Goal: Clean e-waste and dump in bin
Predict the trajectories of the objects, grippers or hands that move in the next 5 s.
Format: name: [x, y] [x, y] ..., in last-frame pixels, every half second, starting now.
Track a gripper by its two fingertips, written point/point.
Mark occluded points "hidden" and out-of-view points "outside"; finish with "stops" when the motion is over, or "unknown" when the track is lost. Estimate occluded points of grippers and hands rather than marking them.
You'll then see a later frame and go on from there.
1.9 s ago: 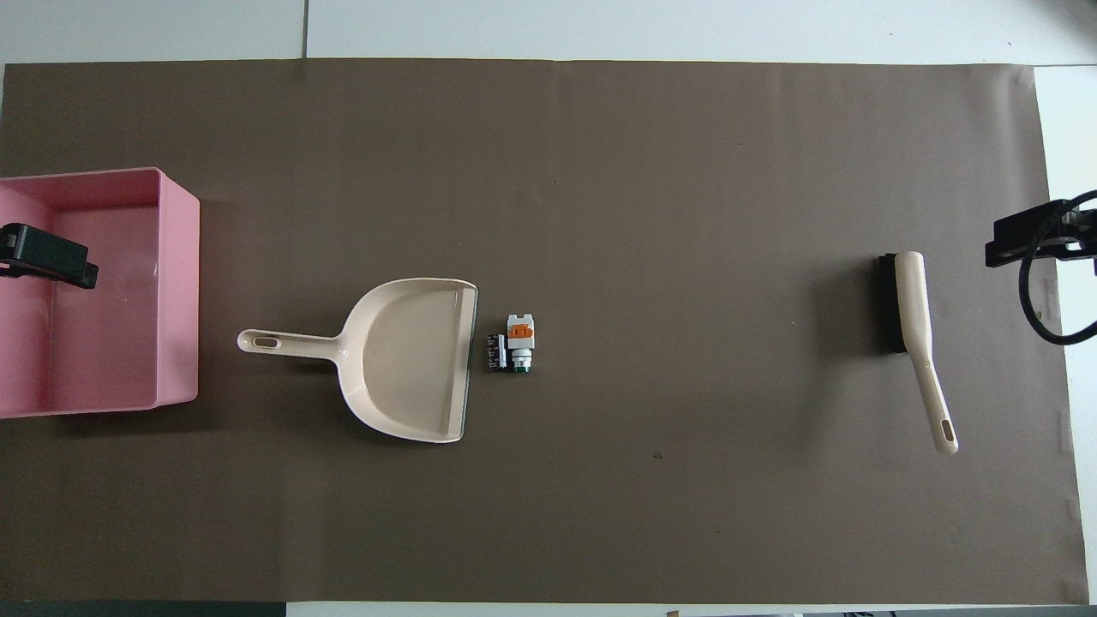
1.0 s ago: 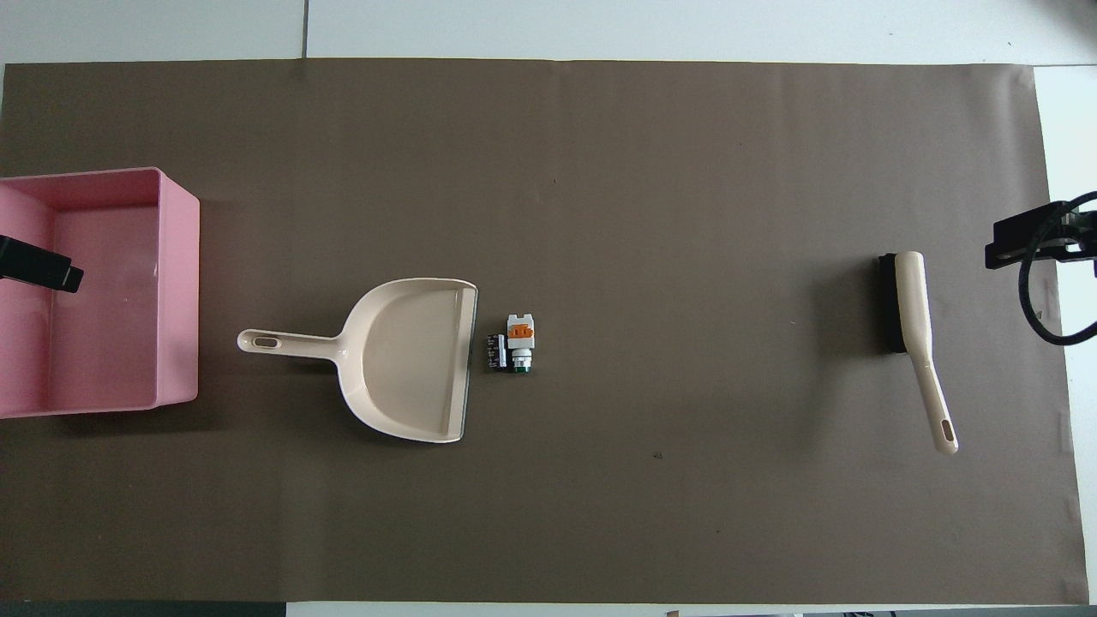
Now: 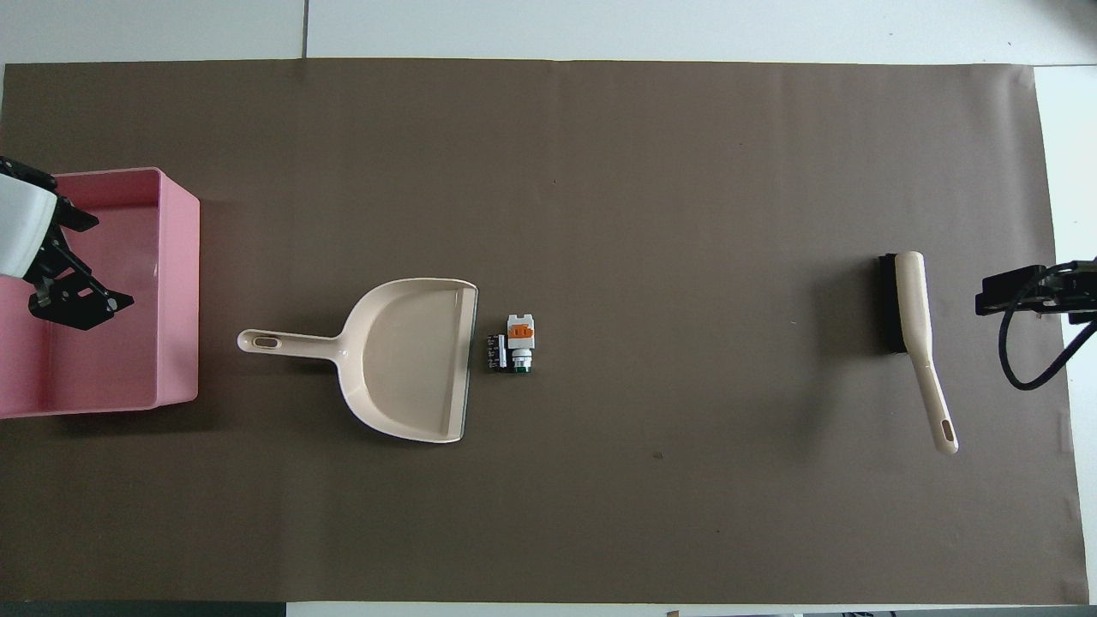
beige dustpan: [391, 358] [391, 358] [391, 358] [391, 358] [391, 358] [391, 354] [381, 339] [380, 338] [396, 342] [411, 341] [411, 341]
beige hand brush with black bristles: [914, 338] [914, 338] [914, 338] [914, 338] [914, 338] [918, 326] [884, 309] [794, 321] [701, 345] [632, 362] [587, 358]
robot's left gripper: [119, 299]/[86, 226] [225, 334]/[211, 264] [268, 353]/[268, 288] [297, 371]/[297, 313] [301, 375]/[302, 320] [302, 364]/[302, 334] [291, 345]/[291, 322] [276, 342]/[276, 319] [317, 346]/[318, 324] stops
robot's right gripper: [1071, 312]/[983, 304] [997, 353]/[926, 350] [968, 375]/[903, 373] [960, 384]/[899, 380] [951, 383]/[902, 380] [927, 375]/[910, 374] [916, 345]/[899, 344] [809, 368]/[790, 371] [719, 396]/[700, 399] [659, 415]/[641, 419] [620, 406]/[602, 409]

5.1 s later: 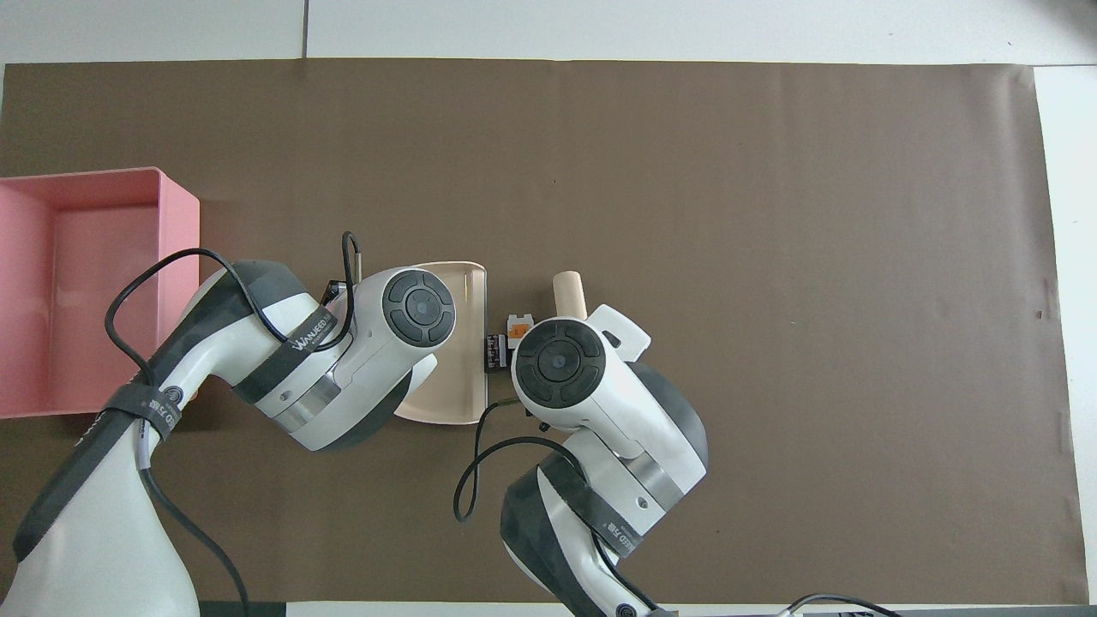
beige dustpan: [411, 341] [411, 341] [411, 341] [411, 340] [406, 331] [354, 315] [198, 284] [32, 270] [8, 274] [2, 278] [2, 286]
beige hand brush with black bristles: [576, 355] [528, 377] [469, 384] [470, 382] [595, 357] [795, 300] [915, 294] [909, 320] stops
white and orange push-button switch: [521, 343] [506, 352] [445, 365] [433, 367] [429, 358] [374, 344] [225, 318] [50, 309] hidden hidden hidden
small black electronic component: [497, 351] [485, 351] hidden hidden hidden [333, 339] [184, 313] [16, 309] hidden hidden hidden
robot's left gripper: [318, 349]/[319, 328] [318, 350]/[319, 328] [318, 350]/[318, 328] [321, 348]/[321, 326] [318, 339]/[319, 318] [256, 324]/[257, 300] [92, 297]/[94, 272] outside outside outside outside
robot's right gripper: [598, 403]/[581, 405] [550, 427]/[532, 430] [475, 436]/[458, 439] [477, 436]/[458, 438] [619, 418]/[598, 420] [816, 355]/[795, 356] [936, 342]/[917, 341] [928, 363]/[910, 364] stops

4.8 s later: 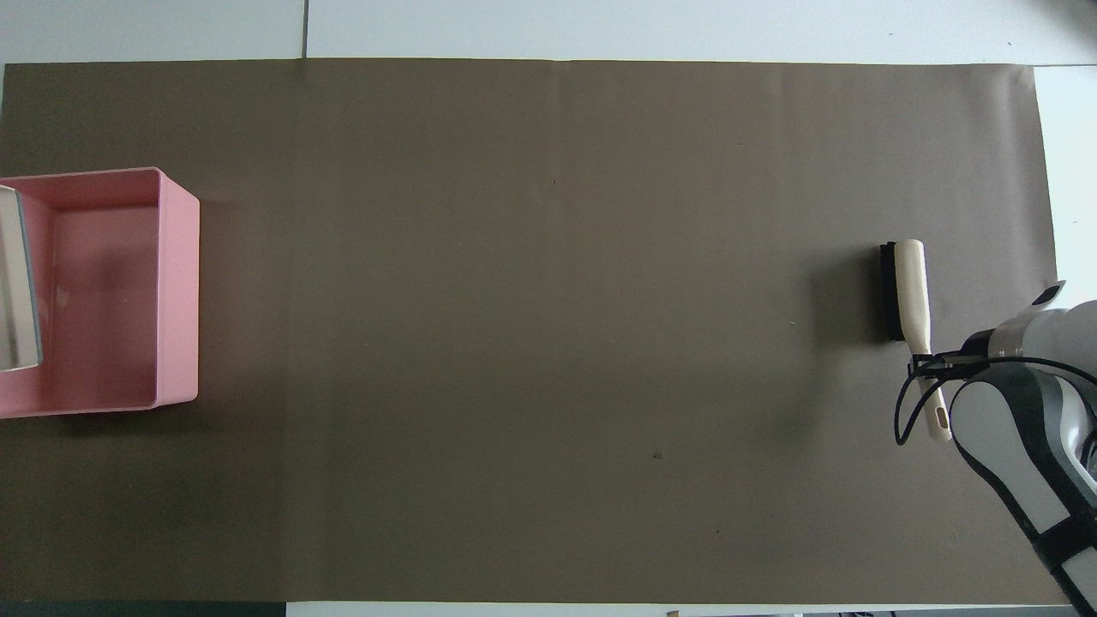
beige dustpan: [2, 279] [2, 295] hidden hidden hidden [102, 295] [271, 316] [344, 334] [357, 344] stops
white and orange push-button switch: hidden [106, 331] [146, 348] [146, 348] [146, 348] hidden hidden hidden hidden hidden hidden
small black electronic component: hidden [41, 319] [93, 317] [95, 317] [99, 317] hidden hidden hidden [96, 317] [91, 317] hidden
robot's left gripper: outside outside outside outside outside outside [169, 323]/[172, 298] [257, 339]/[259, 317] [265, 345]/[267, 324] [252, 360]/[244, 296] [170, 364]/[120, 310]
robot's right gripper: [931, 369]/[914, 369] [933, 368]/[909, 369] [953, 361]/[900, 364] [1005, 293]/[932, 298] [1054, 246]/[966, 237] outside/[1056, 258] outside/[1007, 255] outside/[997, 265] outside/[998, 268] outside/[1022, 270] outside/[1012, 268]

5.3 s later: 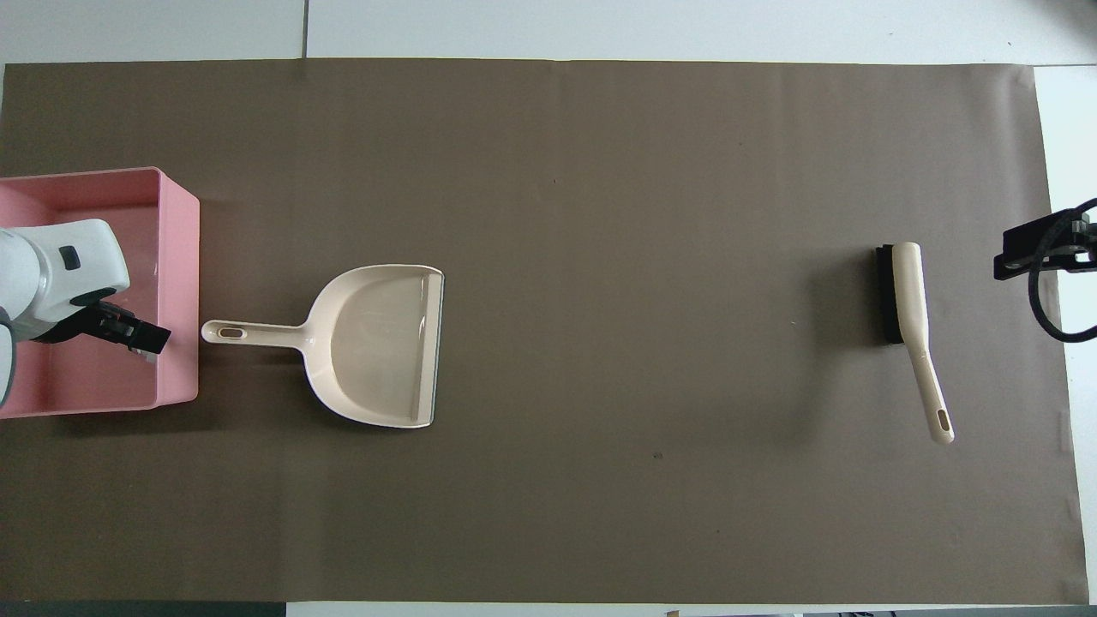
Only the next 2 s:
robot's left gripper: [150, 336]/[75, 308] [69, 282]/outside [70, 261]/outside [67, 277]/outside [68, 275]/outside

